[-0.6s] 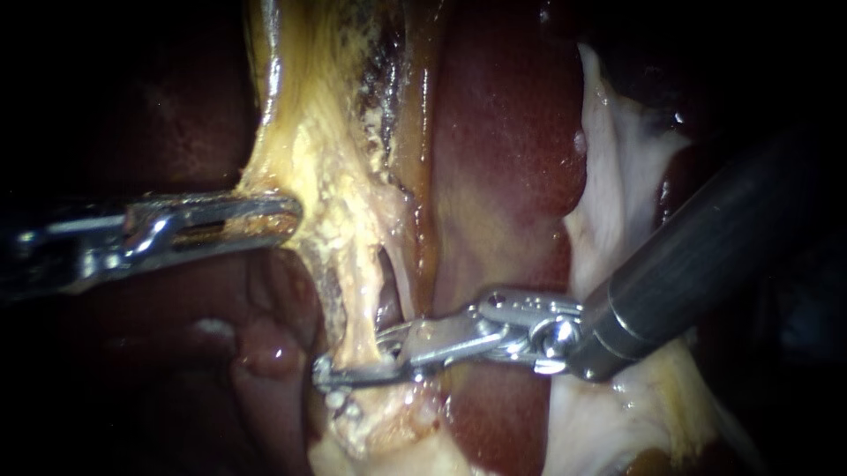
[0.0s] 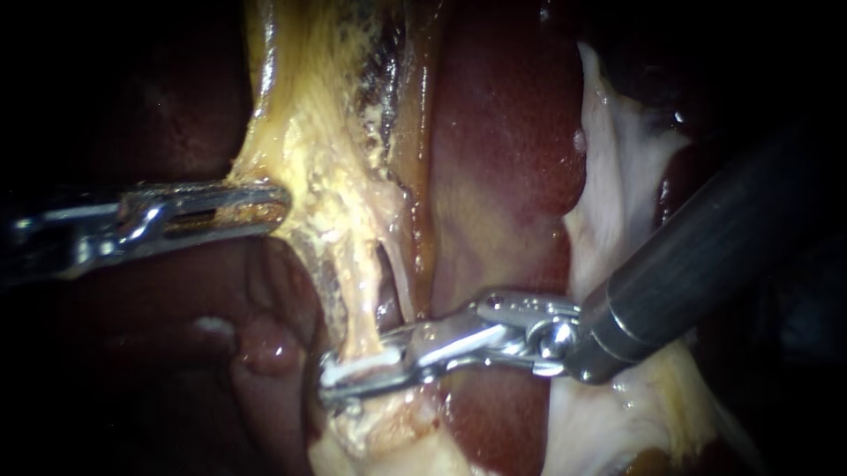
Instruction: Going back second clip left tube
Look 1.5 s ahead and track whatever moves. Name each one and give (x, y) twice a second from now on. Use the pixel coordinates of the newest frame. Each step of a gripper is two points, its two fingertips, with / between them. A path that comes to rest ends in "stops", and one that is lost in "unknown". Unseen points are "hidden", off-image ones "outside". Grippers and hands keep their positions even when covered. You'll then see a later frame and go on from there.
white surgical clip: (364, 378) (373, 365) stops
right gripper: (322, 394)/(326, 365) (379, 383)/(379, 313) (439, 349)/(433, 268) (499, 315)/(487, 223)

